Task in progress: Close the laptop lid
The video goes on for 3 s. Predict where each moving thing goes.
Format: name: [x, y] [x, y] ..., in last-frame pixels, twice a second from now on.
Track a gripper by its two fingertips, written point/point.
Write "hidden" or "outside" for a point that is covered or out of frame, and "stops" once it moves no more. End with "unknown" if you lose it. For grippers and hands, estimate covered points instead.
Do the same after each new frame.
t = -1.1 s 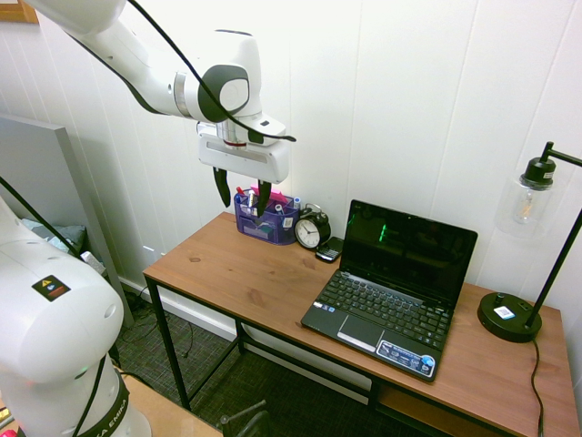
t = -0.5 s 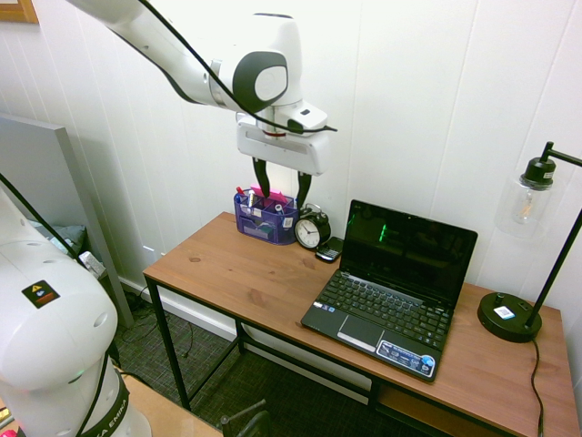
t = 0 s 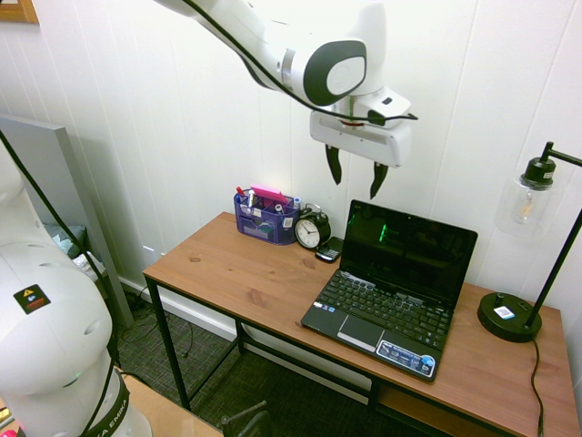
black laptop: [392, 290] [392, 290] [392, 290] [392, 290] [392, 291] [389, 295] [385, 306]
gripper: [367, 196]/[335, 183] [407, 194]/[376, 178] [421, 200]/[405, 190] [419, 210]/[413, 206] [411, 225]/[411, 225] [402, 239]/[402, 239] [383, 269]/[383, 269]

